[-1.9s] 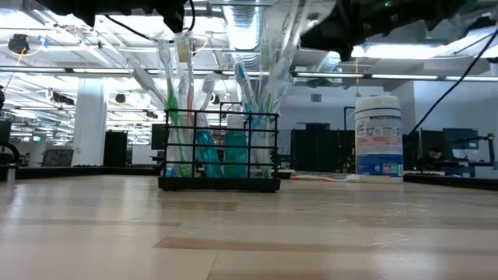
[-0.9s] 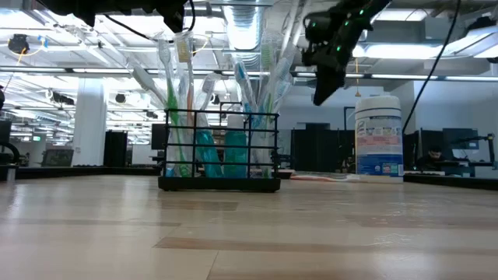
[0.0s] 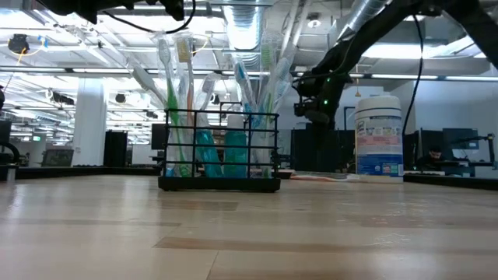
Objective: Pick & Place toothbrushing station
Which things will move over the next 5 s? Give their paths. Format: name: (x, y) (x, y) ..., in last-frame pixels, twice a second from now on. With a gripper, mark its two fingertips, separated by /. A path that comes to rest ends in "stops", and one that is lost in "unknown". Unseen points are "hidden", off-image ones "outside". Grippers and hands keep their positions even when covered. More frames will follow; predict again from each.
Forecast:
wrapped orange toothbrush: (324, 177) (324, 177) (324, 177) (324, 177) (324, 177) (324, 177) (324, 178) (323, 174) (321, 164) (314, 126) (300, 80)
robot's right gripper: (312, 151)/(313, 151) (310, 162)/(311, 162) (308, 166)/(309, 167) (308, 170)/(309, 170) (312, 172)/(314, 173) (310, 173)/(311, 173) (316, 182)/(317, 182) (314, 183)/(314, 183) (309, 171)/(309, 171) (299, 122)/(299, 122) (289, 71)/(289, 72)

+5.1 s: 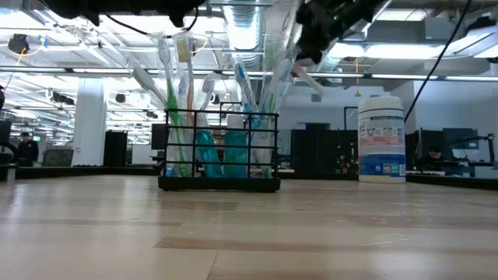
wrapped orange toothbrush: (297, 71) (291, 45) (284, 22) (283, 5) (284, 2) (284, 2) (285, 2) (284, 2) (281, 1) (255, 0) (195, 0)
robot's left gripper: outside (247, 2)/(249, 6) (276, 7)/(273, 18) outside/(277, 4) outside outside outside outside/(276, 1) (271, 5)/(270, 6) outside outside
robot's right gripper: (286, 61)/(286, 61) (282, 37)/(282, 37) (275, 11)/(275, 11) outside outside outside outside outside outside outside/(273, 10) (285, 19)/(283, 28)

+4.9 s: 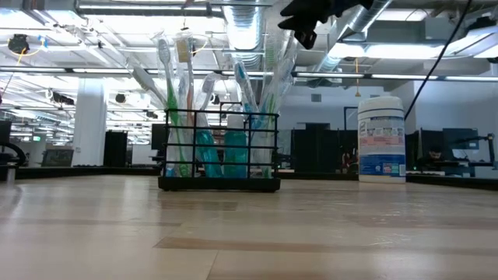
wrapped orange toothbrush: (191, 0) (213, 0) (227, 0) (244, 2) (254, 6) (258, 27) (262, 48) (266, 68) (266, 68) (267, 65) (267, 58)
robot's left gripper: outside outside outside outside outside (276, 4)/(276, 3) (279, 16)/(280, 16) (281, 26)/(281, 25) (280, 28)/(281, 25) (280, 27)/(281, 24) (278, 22)/(279, 19)
robot's right gripper: (281, 15)/(280, 25) (307, 23)/(305, 32) (353, 14)/(350, 24) (374, 10)/(370, 20) (383, 26)/(378, 36) (391, 34)/(386, 43) (389, 46)/(383, 54) stops

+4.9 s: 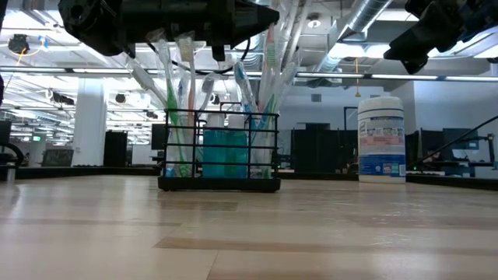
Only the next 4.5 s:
wrapped orange toothbrush: (268, 58) (266, 60) (263, 68) (262, 74) (258, 91) (256, 106) stops
robot's left gripper: (277, 18)/(278, 15) (278, 21)/(279, 18) (272, 28)/(273, 24) (266, 30)/(268, 23) (266, 38)/(268, 26) (263, 36)/(266, 25) (250, 13)/(253, 3) (193, 34)/(193, 24) (175, 36)/(174, 26) (160, 49)/(158, 40)
robot's right gripper: (390, 47)/(384, 55) (391, 50)/(386, 58) (392, 51)/(386, 59) (392, 50)/(386, 59) (392, 51)/(386, 59) (392, 52)/(386, 60) (390, 57)/(384, 63) (395, 28)/(388, 36) (386, 59)/(380, 67) (387, 67)/(380, 74)

